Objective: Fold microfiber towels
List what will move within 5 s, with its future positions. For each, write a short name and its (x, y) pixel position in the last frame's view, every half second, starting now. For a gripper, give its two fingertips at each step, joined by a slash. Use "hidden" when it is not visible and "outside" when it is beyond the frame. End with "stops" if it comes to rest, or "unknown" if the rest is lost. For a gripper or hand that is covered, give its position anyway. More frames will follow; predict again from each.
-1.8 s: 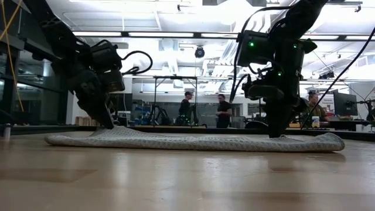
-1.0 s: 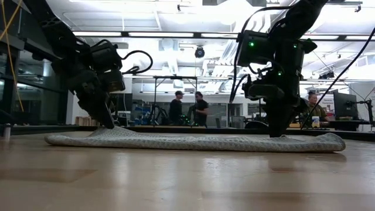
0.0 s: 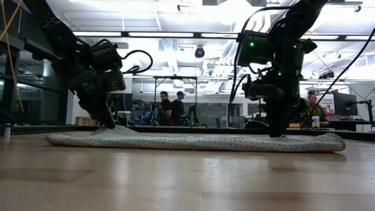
gray waffle-weave microfiber towel: (196, 141) (195, 141) (195, 141) (195, 140) (194, 140) (193, 140) (191, 140) (189, 139) (188, 139) stops
robot's left gripper: (114, 115)/(114, 114) (112, 116)/(112, 116) (120, 117)/(119, 116) (117, 113)/(116, 111) (106, 116)/(106, 116) (101, 113)/(101, 113) (98, 111)/(98, 111) (97, 112)/(97, 111) (96, 113)/(96, 113) (96, 114)/(96, 114) (98, 116)/(97, 114)

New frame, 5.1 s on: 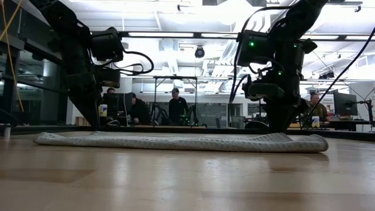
robot's left gripper: (98, 116)/(96, 114) (99, 116)/(97, 114) (99, 116)/(97, 114) (106, 114)/(105, 112) (113, 111)/(112, 110) (113, 111)/(112, 110) (107, 113)/(107, 111) (99, 112)/(93, 106) (103, 109)/(96, 104) (106, 107)/(99, 103) (101, 110)/(94, 106)
robot's right gripper: (275, 141)/(275, 141) (269, 139)/(269, 139) (264, 138)/(264, 138) (261, 137)/(266, 138) (258, 134)/(263, 136) (251, 111)/(255, 114) (256, 112)/(260, 115) (261, 112)/(264, 114) (263, 112)/(263, 113) stops

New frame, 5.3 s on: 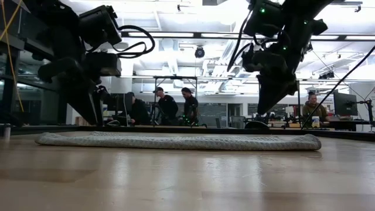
robot's left gripper: (101, 111)/(95, 108) (106, 111)/(102, 110) (108, 110)/(104, 110) (108, 111)/(101, 113) (107, 114)/(102, 109) (104, 128)/(102, 122) (104, 128)/(102, 121) (104, 128)/(101, 121) (103, 127)/(101, 120) (103, 129)/(101, 124) (110, 123)/(106, 118)
robot's right gripper: (260, 113)/(260, 113) (262, 125)/(262, 125) (260, 124)/(261, 125) (256, 124)/(260, 126) (260, 124)/(263, 127) (265, 124)/(268, 128) (265, 128)/(268, 132) (266, 136)/(268, 140) (269, 134)/(271, 140) (267, 136)/(268, 139) (264, 135)/(265, 138)

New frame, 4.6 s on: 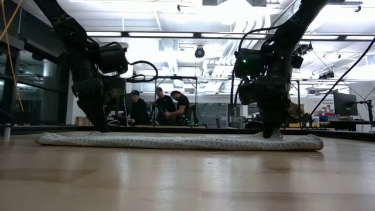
robot's left gripper: (103, 129)/(101, 125) (107, 124)/(104, 120) (106, 122)/(103, 116) (108, 119)/(109, 113) (107, 118)/(107, 111) (103, 126)/(103, 120) (99, 125)/(99, 118) (100, 125)/(100, 122) stops
robot's right gripper: (266, 136)/(267, 139) (264, 135)/(265, 138) (264, 134)/(265, 137) (265, 134)/(266, 138) (266, 135)/(267, 138) (266, 135)/(267, 138) (266, 135)/(267, 138) (266, 135)/(267, 138) (266, 137)/(266, 138) (257, 134)/(258, 137) (261, 136)/(263, 139)

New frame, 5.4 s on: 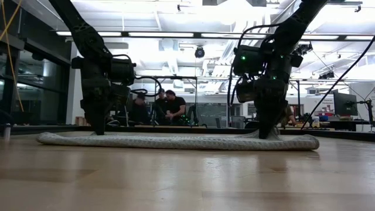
gray waffle-weave microfiber towel: (183, 141) (183, 140) (184, 136) (185, 135) (184, 134) (183, 133) (184, 133) (187, 134) (189, 134) (193, 135) (197, 136)
robot's left gripper: (100, 125)/(100, 124) (100, 124)/(100, 124) (101, 115)/(101, 115) (97, 114)/(97, 114) (87, 114)/(87, 114) (80, 105)/(80, 105) (73, 95)/(73, 95) (71, 94)/(71, 94) (58, 98)/(58, 98) (58, 99)/(58, 99) (61, 98)/(61, 98)
robot's right gripper: (262, 138)/(263, 138) (262, 138)/(262, 138) (261, 122)/(261, 122) (266, 122)/(266, 122) (272, 119)/(272, 119) (280, 119)/(280, 119) (294, 121)/(294, 121) (302, 122)/(302, 122) (310, 120)/(310, 120) (314, 118)/(314, 118) (319, 117)/(318, 118)

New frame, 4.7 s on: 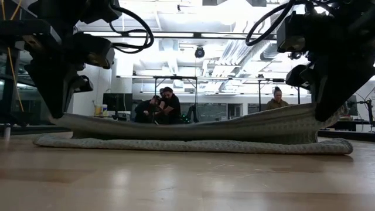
gray waffle-weave microfiber towel: (194, 135) (198, 136) (202, 137) (205, 140) (204, 142) (201, 142) stops
robot's left gripper: (59, 99)/(59, 99) (68, 96)/(67, 96) (72, 99)/(62, 93) (72, 100)/(62, 92) (71, 100)/(61, 93) (71, 100)/(62, 93) (75, 100)/(65, 94) (77, 116)/(66, 114) (73, 115)/(72, 115) (79, 115)/(79, 115) (83, 114)/(83, 114)
robot's right gripper: (319, 118)/(319, 118) (317, 116)/(316, 116) (329, 116)/(327, 116) (332, 122)/(331, 123) (342, 144)/(326, 149) (335, 135)/(320, 144) (321, 123)/(312, 137) (308, 128)/(302, 139) (302, 133)/(301, 135) (296, 137)/(296, 137) (299, 141)/(299, 141)

